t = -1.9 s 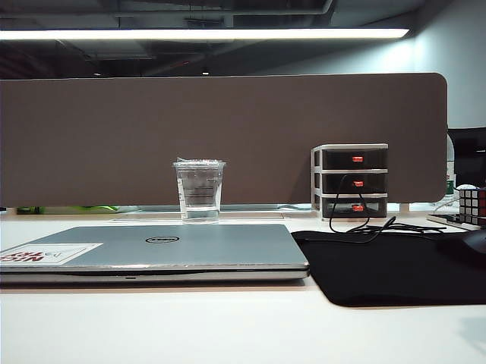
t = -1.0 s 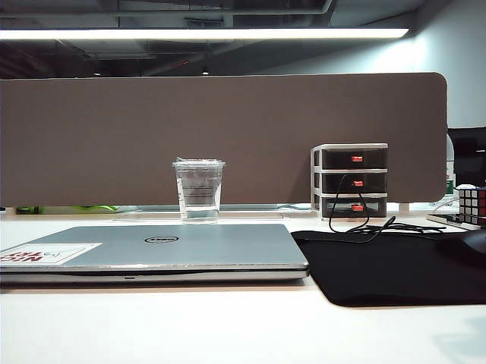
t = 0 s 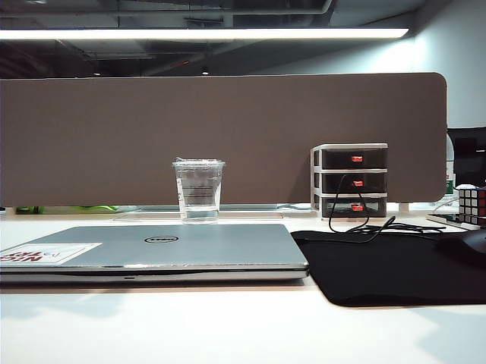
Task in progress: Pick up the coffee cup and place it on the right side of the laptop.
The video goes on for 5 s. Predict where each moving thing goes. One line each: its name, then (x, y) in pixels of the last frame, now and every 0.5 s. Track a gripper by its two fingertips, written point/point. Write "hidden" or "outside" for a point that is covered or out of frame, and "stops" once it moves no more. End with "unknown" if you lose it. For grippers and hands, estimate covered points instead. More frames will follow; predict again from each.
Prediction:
robot's left gripper: outside (62, 105)/(107, 92) (111, 155)/(145, 148) (139, 163)/(164, 160) (171, 195)/(184, 189) (177, 200)/(188, 194) (191, 199)/(201, 197) (193, 199)/(204, 199) (206, 192)/(219, 194) (212, 188)/(227, 192) (213, 187)/(227, 190)

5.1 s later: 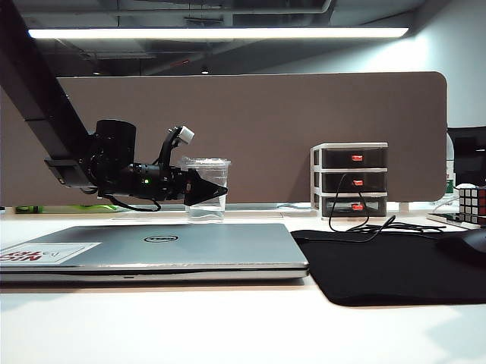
clear plastic lidded cup: (206, 189) (219, 180) (266, 173) (324, 168) (342, 164) (388, 168) (395, 194) (397, 202) (395, 203) stops
robot's left gripper: (215, 187)/(227, 190) (229, 176)/(239, 180) (281, 164)/(291, 166) (340, 161)/(350, 159) (372, 159)/(363, 154) (422, 162)/(413, 157) (426, 188)/(425, 191) (425, 190)/(427, 194) (406, 189)/(400, 191) (357, 184)/(338, 183) (309, 183)/(306, 182)

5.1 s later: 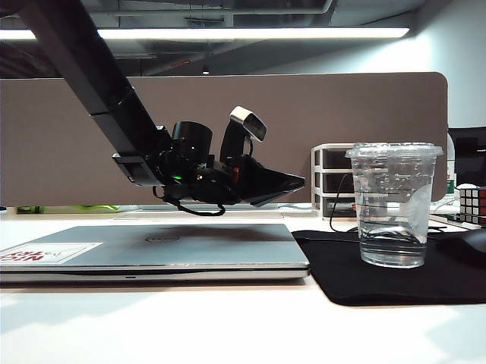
robot's left gripper: (305, 182)/(304, 182) (275, 152)/(274, 151) (237, 120)/(238, 119) (179, 87)/(181, 85) (95, 75)/(97, 74) outside outside outside outside outside outside

